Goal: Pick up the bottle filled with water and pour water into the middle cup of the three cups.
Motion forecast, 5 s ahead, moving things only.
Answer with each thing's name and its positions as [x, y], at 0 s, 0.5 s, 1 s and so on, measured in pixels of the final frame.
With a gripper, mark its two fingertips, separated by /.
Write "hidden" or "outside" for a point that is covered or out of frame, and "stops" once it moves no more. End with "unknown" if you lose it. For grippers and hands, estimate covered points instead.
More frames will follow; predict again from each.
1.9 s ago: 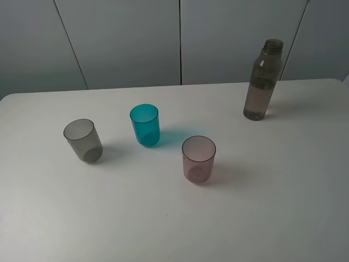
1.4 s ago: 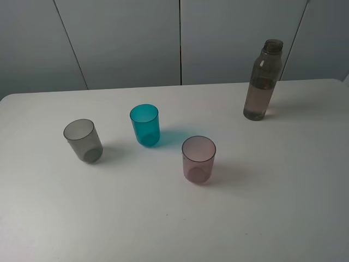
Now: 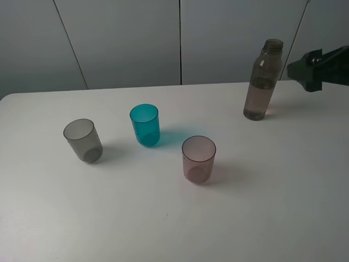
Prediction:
smoky brown translucent bottle: [263, 80] [263, 80] [263, 80] [263, 80] [263, 80] [263, 80] [263, 80] [263, 80] [262, 79] [258, 67] [240, 40]
black robot gripper: [288, 72]/[291, 68] [272, 89]/[275, 84] [258, 103]/[261, 98] [249, 109]/[253, 104] [243, 106]/[254, 102] [239, 95]/[266, 91] [239, 90]/[270, 89] [241, 87]/[273, 87] [244, 87]/[269, 88] [238, 77]/[264, 76] [220, 55]/[244, 52]

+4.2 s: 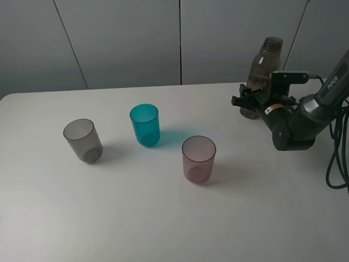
smoky brown translucent bottle: [261, 79] [255, 55] [221, 24] [192, 29] [170, 49] [166, 63] [163, 73] [161, 76] stops
black robot gripper: [242, 87]/[268, 88] [234, 68]/[260, 66] [201, 43]/[223, 38] [176, 50]/[194, 41] [159, 68]/[176, 50] [158, 77]/[171, 51] [161, 86]/[160, 58] [164, 89]/[155, 59] [166, 89]/[154, 60] [167, 86]/[153, 58] [169, 81]/[152, 56]

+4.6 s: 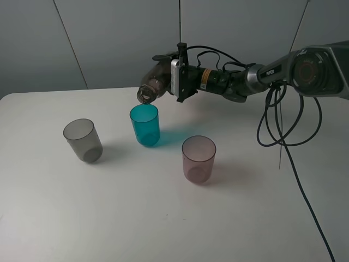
smoky brown translucent bottle: [160, 77] [159, 75] [159, 73] [159, 74] [158, 74] [158, 74] [158, 73] [157, 72] [157, 71] [159, 75] [163, 43]
black robot gripper: [167, 86]/[153, 58] [169, 80]/[152, 55] [170, 75]/[152, 52] [170, 75]/[151, 53] [170, 74]/[151, 54] [170, 73]/[150, 53] [170, 72]/[150, 53] [170, 69]/[149, 51] [169, 70]/[150, 51] [166, 82]/[151, 55] [153, 61]/[165, 46]

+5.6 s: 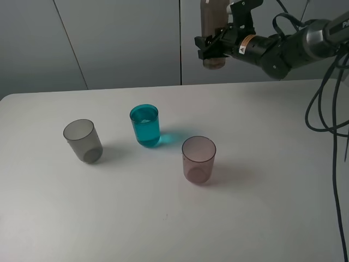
smoky brown translucent bottle: [214, 23] [260, 52] [267, 68] [260, 66] [255, 71] stops
black robot gripper: [196, 40]/[220, 37] [239, 67]/[264, 66] [246, 80]/[272, 80] [240, 76]/[265, 77] [238, 80]/[262, 81] [239, 81]/[262, 81] [244, 82]/[262, 82] [249, 83]/[262, 82] [265, 84]/[273, 82] [297, 83]/[300, 80] outside

